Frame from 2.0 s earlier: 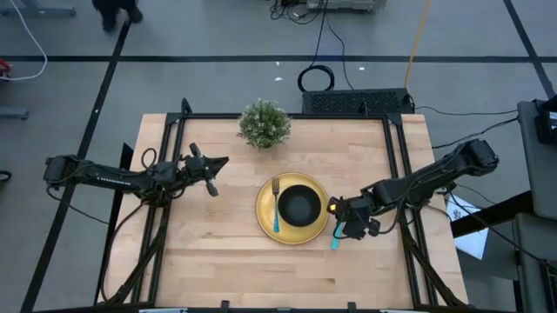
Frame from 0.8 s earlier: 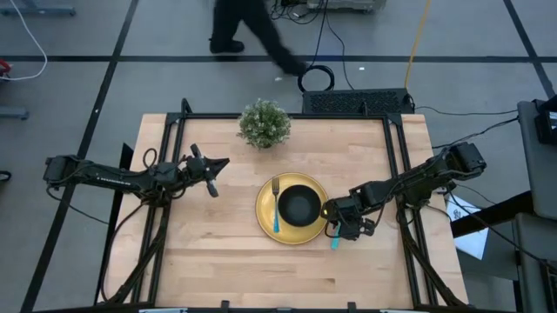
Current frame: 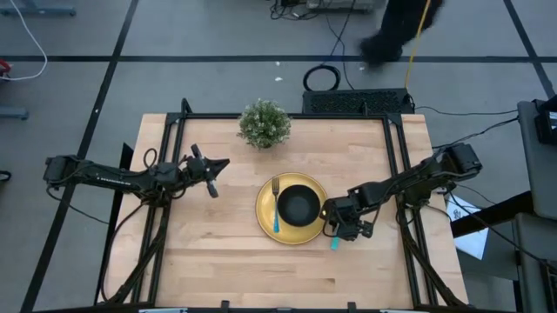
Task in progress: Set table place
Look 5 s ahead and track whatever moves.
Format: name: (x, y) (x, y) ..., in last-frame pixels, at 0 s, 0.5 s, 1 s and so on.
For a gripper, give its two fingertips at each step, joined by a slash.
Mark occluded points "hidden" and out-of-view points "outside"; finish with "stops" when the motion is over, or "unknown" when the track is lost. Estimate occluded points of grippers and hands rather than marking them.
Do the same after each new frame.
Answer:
spoon with blue handle: (339, 227) (339, 227) (339, 228) (335, 226) (330, 224) (321, 218) (301, 202) (286, 202) (281, 202) stops
robot's right gripper: (340, 235)/(332, 231) (340, 235)/(332, 232) (337, 234)/(334, 233) (336, 235)/(333, 234) (333, 238)/(331, 237) (316, 224)/(314, 222) (293, 203)/(292, 200) (277, 200)/(276, 197) (268, 200)/(268, 197) (272, 195)/(272, 193) (273, 194)/(273, 192)

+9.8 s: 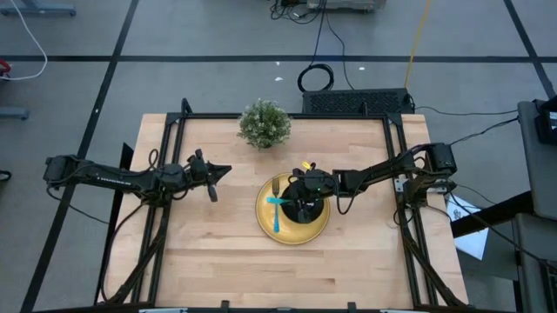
robot's right gripper: (280, 202)/(279, 198) (280, 204)/(279, 197) (280, 205)/(279, 197) (283, 199)/(282, 191) (285, 196)/(284, 188) (286, 195)/(285, 187) (304, 178)/(304, 170) (323, 166)/(323, 157) (344, 163)/(344, 155) (361, 166)/(361, 157) (365, 170)/(364, 164)

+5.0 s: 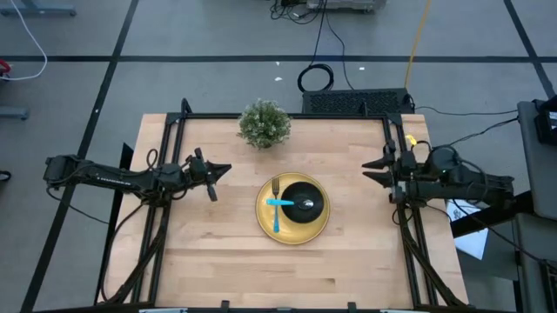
robot's left gripper: (231, 165)/(231, 167) (231, 165)/(231, 167) (231, 166)/(231, 167) (231, 166)/(231, 167) (229, 169)/(230, 170) (220, 166)/(220, 167) (216, 180)/(216, 182) (214, 184)/(214, 185) (217, 190)/(217, 191) (215, 195)/(215, 196) (214, 196)/(214, 196)
robot's right gripper: (365, 170)/(364, 164) (358, 177)/(358, 175) (354, 179)/(354, 179) (352, 182)/(352, 182) (351, 184)/(351, 184) stops

